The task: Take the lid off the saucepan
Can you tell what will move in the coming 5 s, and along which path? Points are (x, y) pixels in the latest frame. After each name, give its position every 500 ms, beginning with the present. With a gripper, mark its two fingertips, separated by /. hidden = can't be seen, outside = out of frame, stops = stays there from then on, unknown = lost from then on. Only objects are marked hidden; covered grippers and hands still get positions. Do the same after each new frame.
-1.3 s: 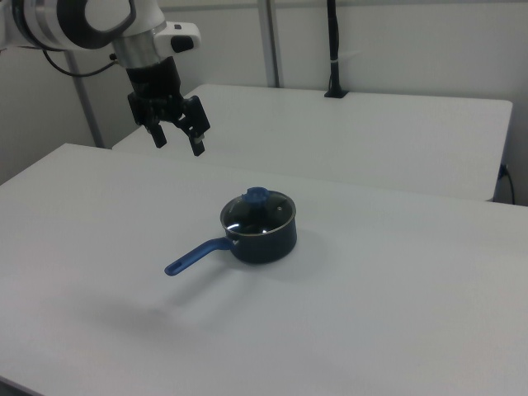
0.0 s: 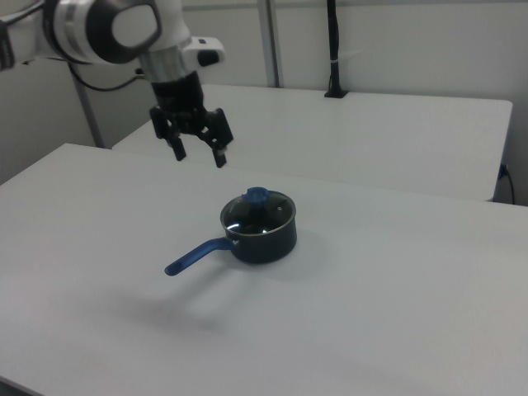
glass lid with blue knob: (257, 211) (257, 211) (257, 211) (257, 211) (257, 211) (252, 204) (242, 186) (200, 202) (137, 242) (108, 266) (106, 279)
gripper: (222, 165)/(185, 160) (262, 187)/(236, 174) (278, 201)/(253, 187) (272, 204)/(247, 191) (269, 206)/(245, 194) (266, 208)/(249, 199) (265, 186)/(248, 177) (183, 171)/(164, 165) (126, 227)/(106, 224) (114, 268)/(93, 265) (110, 289)/(90, 286)

